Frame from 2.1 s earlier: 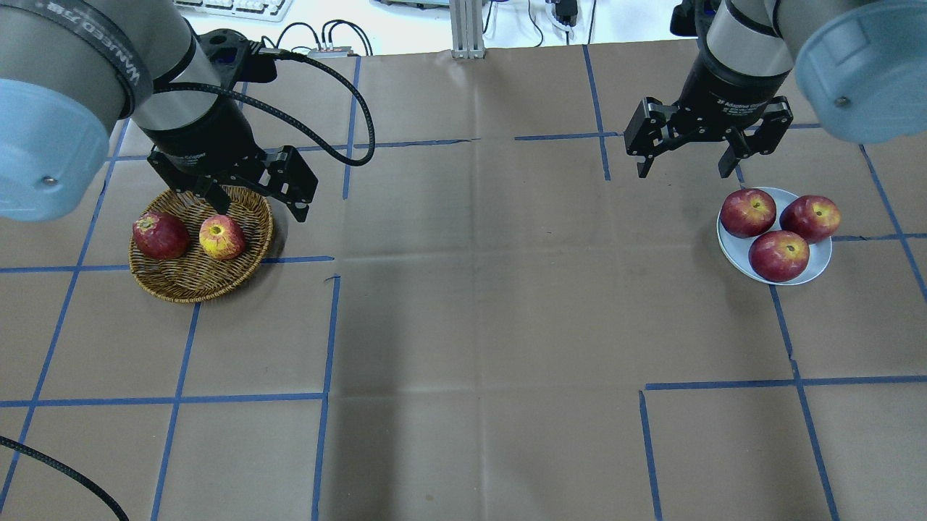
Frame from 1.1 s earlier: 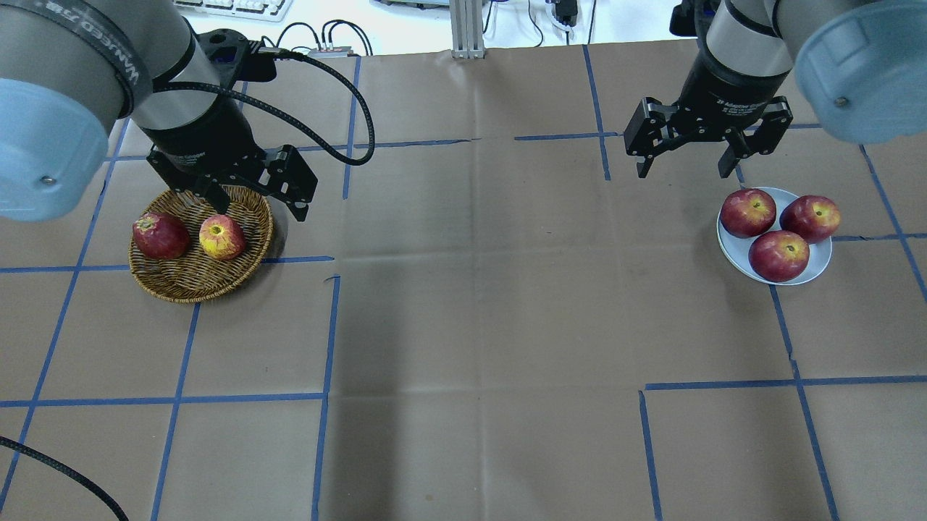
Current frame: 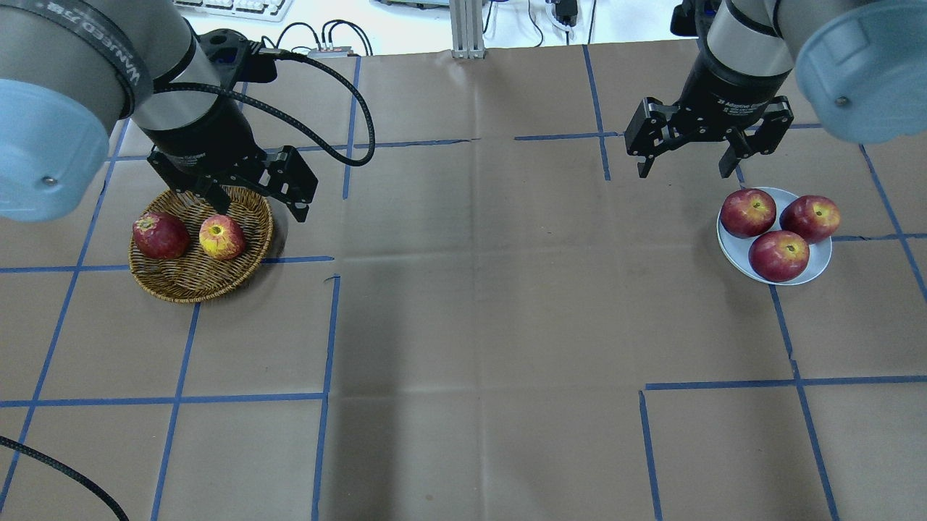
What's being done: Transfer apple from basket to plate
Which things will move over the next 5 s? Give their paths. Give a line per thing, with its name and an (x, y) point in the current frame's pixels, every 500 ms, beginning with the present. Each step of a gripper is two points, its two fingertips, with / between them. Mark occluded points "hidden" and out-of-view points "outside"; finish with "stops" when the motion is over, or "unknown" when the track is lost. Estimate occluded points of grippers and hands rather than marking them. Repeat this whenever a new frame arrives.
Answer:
red-yellow apple: (222, 237) (222, 237) (222, 237) (222, 237) (222, 237) (222, 237) (222, 237) (222, 238) (222, 238) (262, 233) (326, 225)
robot's left gripper: (228, 208)/(300, 214) (225, 207)/(298, 213) (207, 209)/(280, 217) (190, 194)/(244, 215) (188, 200)/(228, 224) (202, 207)/(234, 233) (204, 214)/(233, 240) (210, 223)/(239, 248) (217, 232)/(240, 252) (215, 218)/(234, 232) (264, 185)/(290, 196)

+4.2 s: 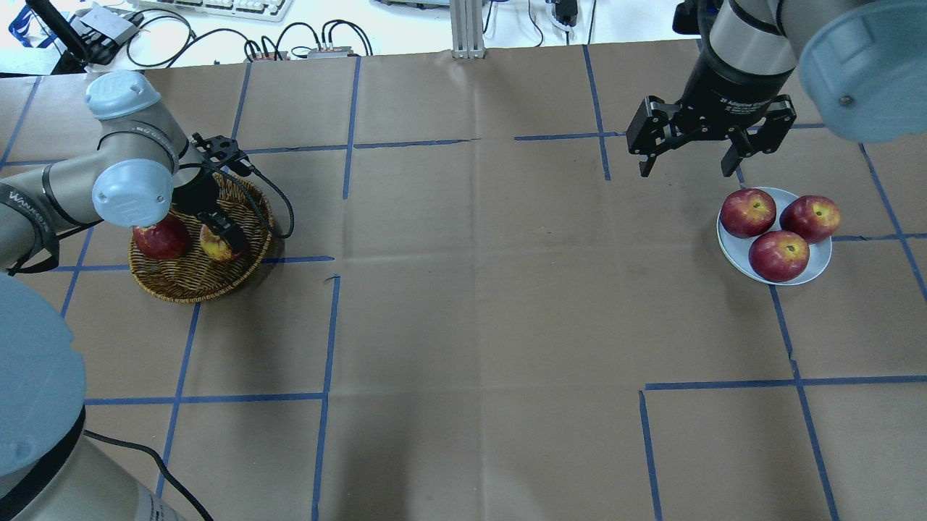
red-yellow apple: (222, 239) (286, 230) (350, 222) (414, 213) (458, 231) (472, 240) stops
robot's left gripper: (218, 232)/(237, 248) (219, 203)/(240, 216) (305, 182)/(332, 192) (406, 208)/(435, 215) (450, 228)/(479, 235) (459, 236)/(487, 242) (457, 231)/(496, 241) (446, 211)/(495, 222) (359, 169)/(418, 178) (228, 164)/(298, 180) (207, 174)/(279, 190)
robot's right gripper: (646, 170)/(721, 170) (646, 170)/(721, 170) (646, 170)/(721, 170) (647, 170)/(722, 170) (648, 171)/(723, 171) (647, 171)/(722, 171) (647, 170)/(722, 171) (647, 164)/(723, 165) (643, 165)/(718, 166) (602, 164)/(673, 166) (501, 187)/(564, 189)

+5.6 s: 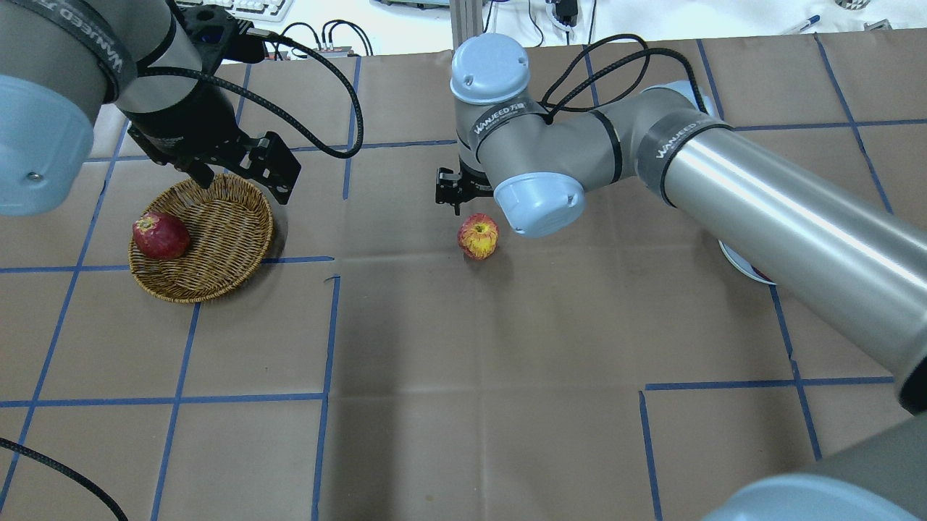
red-yellow apple: (478, 236) (478, 236) (481, 231) (511, 201) (654, 157) (813, 179) (830, 201) (823, 211) (815, 215) (809, 214) (802, 212)
robot's right gripper: (462, 208)/(517, 210) (453, 227)/(503, 227) (460, 239)/(502, 239) (481, 206)/(511, 206) (628, 158)/(662, 155) (784, 186)/(815, 177) (802, 216)/(832, 207) (793, 219)/(822, 210) (786, 220)/(816, 211) (788, 190)/(840, 174) (776, 131)/(835, 115)

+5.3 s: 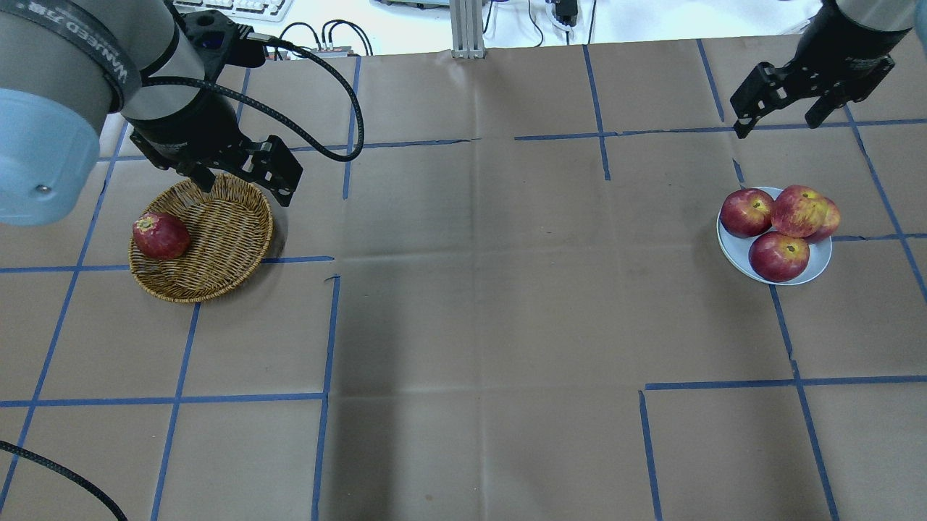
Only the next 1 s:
robot's right gripper: (742, 131)/(809, 121) (658, 149)/(731, 144) (637, 178)/(710, 173)

